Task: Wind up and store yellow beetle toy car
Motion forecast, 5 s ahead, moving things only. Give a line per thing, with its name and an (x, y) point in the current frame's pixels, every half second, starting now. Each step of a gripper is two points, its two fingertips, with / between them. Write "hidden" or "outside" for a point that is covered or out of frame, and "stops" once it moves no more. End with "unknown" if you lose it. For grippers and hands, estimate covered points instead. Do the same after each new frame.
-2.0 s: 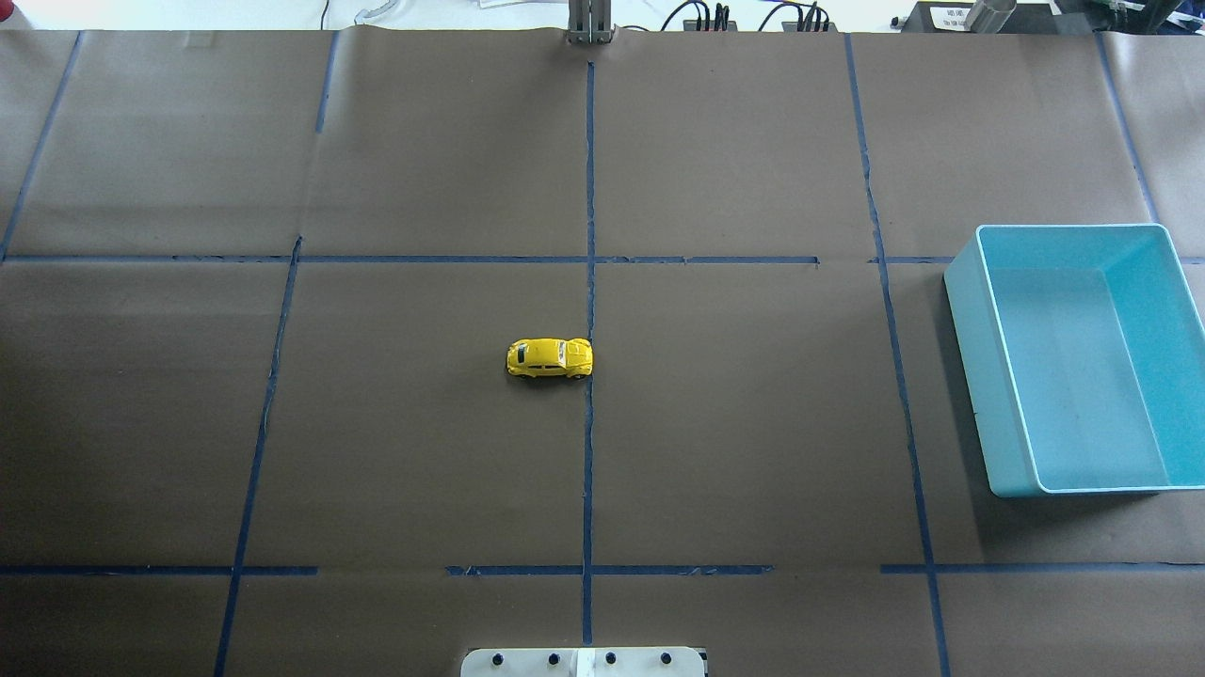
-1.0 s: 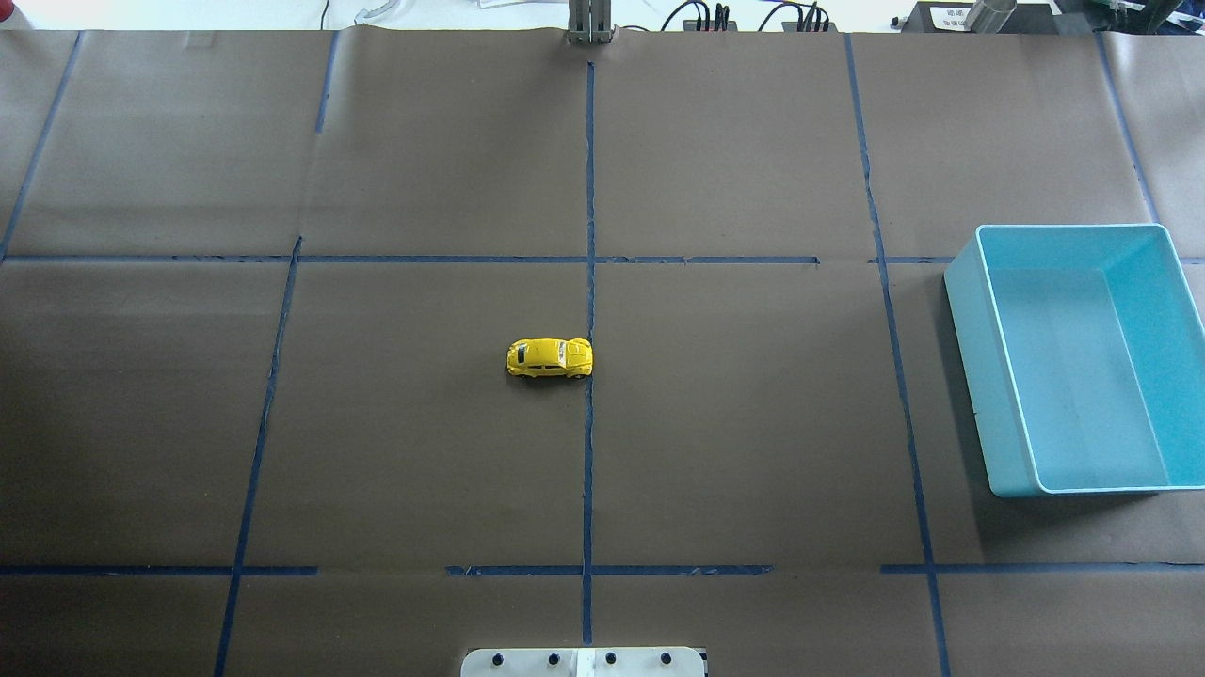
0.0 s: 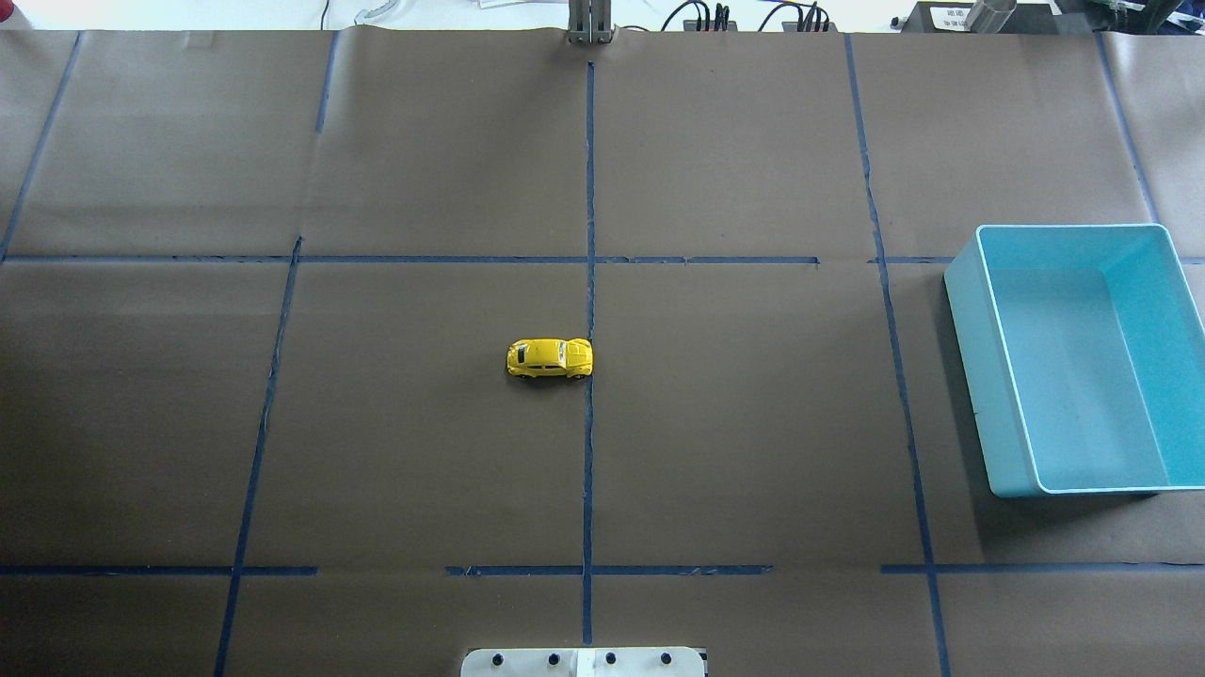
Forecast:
robot's left gripper: outside outside outside outside (2, 228)/(58, 282) (192, 260)/(225, 328) (345, 330)/(361, 408) (448, 359)/(457, 436) (515, 339)/(518, 410) (536, 335)/(539, 401) (539, 328)/(542, 393)

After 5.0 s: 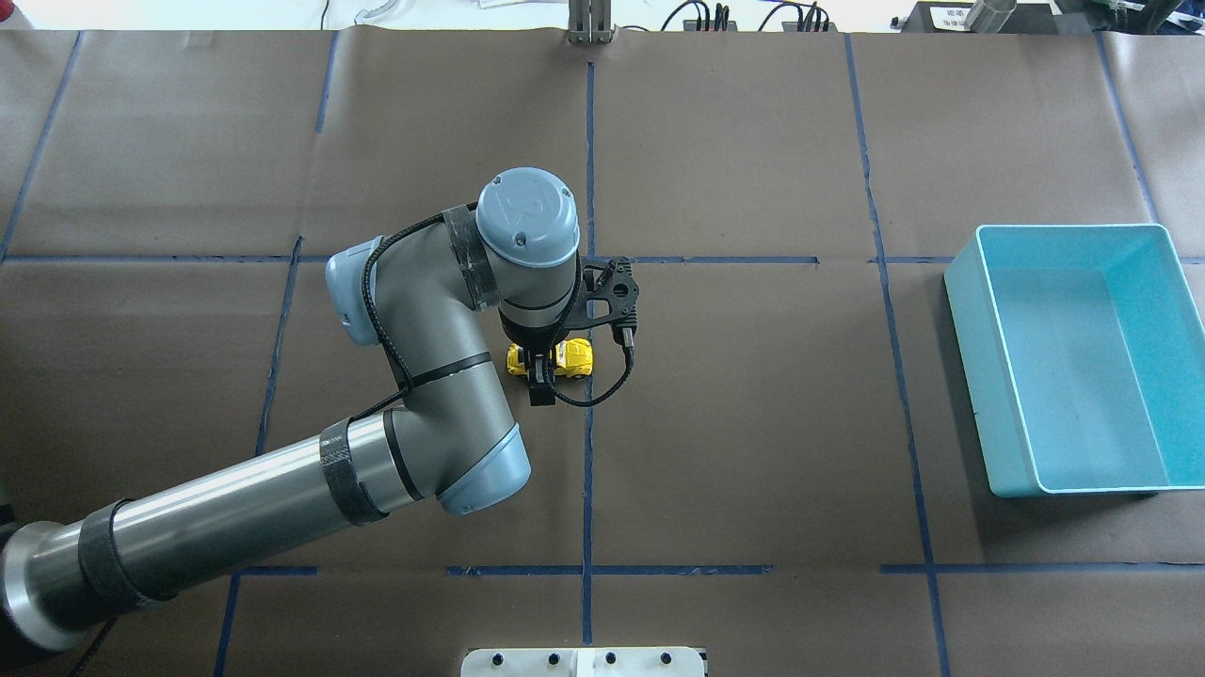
robot's left gripper: (539, 328)/(542, 392) (546, 321)/(549, 385) (554, 325)/(557, 388) (556, 333)/(559, 395) (554, 339)/(557, 394) (555, 345)/(557, 388) (554, 350)/(556, 383) (550, 348)/(551, 375) (551, 346)/(551, 373) (565, 343)/(564, 371) (560, 341)/(559, 368)

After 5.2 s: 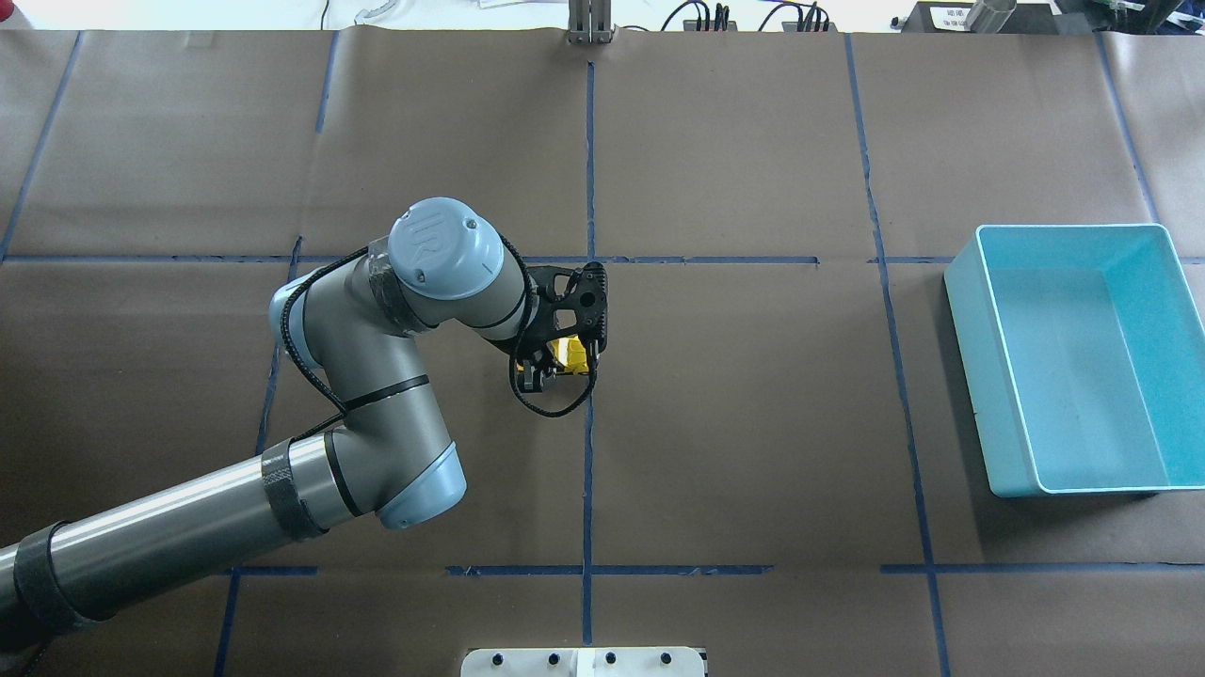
yellow beetle toy car: (557, 355) (545, 360) (523, 366) (496, 369) (461, 370) (448, 370) (523, 370) (732, 365) (843, 361) (919, 357) (919, 357)
robot's left gripper: (558, 341)/(557, 369) (549, 347)/(548, 374) (528, 351)/(527, 379) (497, 355)/(495, 382) (469, 357)/(467, 384) (416, 353)/(411, 390) (398, 333)/(388, 400) (389, 322)/(380, 391) (320, 302)/(316, 375) (233, 270)/(238, 346) (91, 232)/(123, 304)

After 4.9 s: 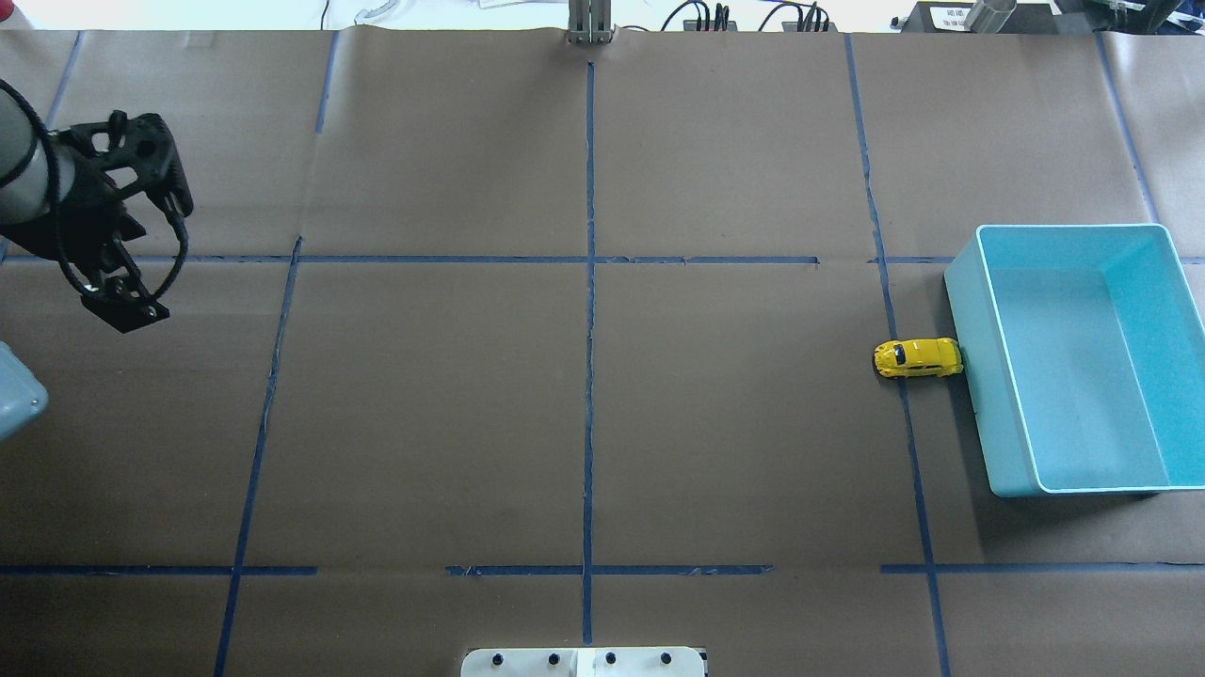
robot's left gripper: (134, 240)/(157, 315) outside/(43, 283) outside outside outside outside outside outside outside outside outside
robot's right gripper: outside outside outside outside (1072, 268)/(1105, 230) (1025, 324)/(1047, 273) (978, 375)/(984, 303) (974, 407)/(966, 330) (959, 404)/(936, 329) (940, 378)/(914, 309) (939, 373)/(919, 307)

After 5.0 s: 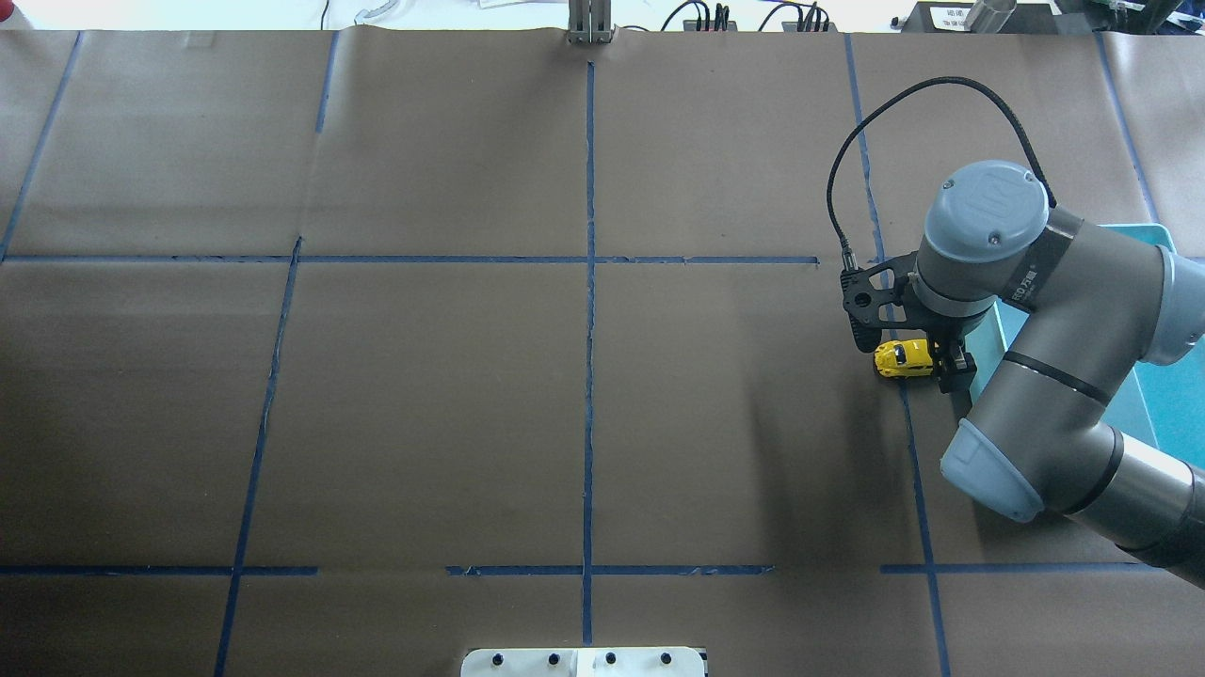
yellow beetle toy car: (919, 357) (919, 357) (919, 357) (918, 356) (917, 346) (954, 327) (1051, 321) (1121, 356) (1102, 365) (1075, 386) (1057, 394)
robot's right gripper: (939, 373)/(919, 307) (936, 374)/(920, 310) (933, 375)/(918, 312) (934, 377)/(920, 319) (922, 362)/(914, 332) (952, 341)/(945, 308) (1085, 334)/(1071, 298) (1142, 371)/(1127, 337) (1120, 379)/(1109, 347) (1091, 399)/(1079, 367) (1083, 405)/(1069, 369)

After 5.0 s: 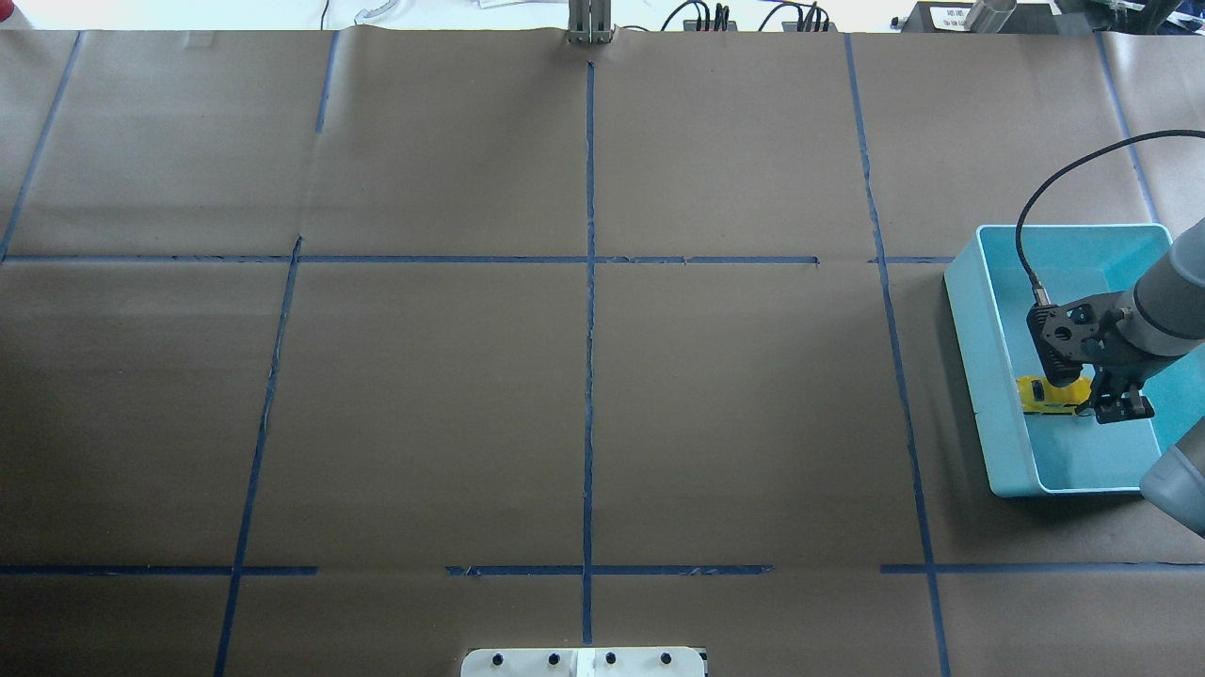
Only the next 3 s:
robot's right gripper: (1083, 406)/(1069, 368) (1098, 396)/(1076, 329) outside outside outside outside outside

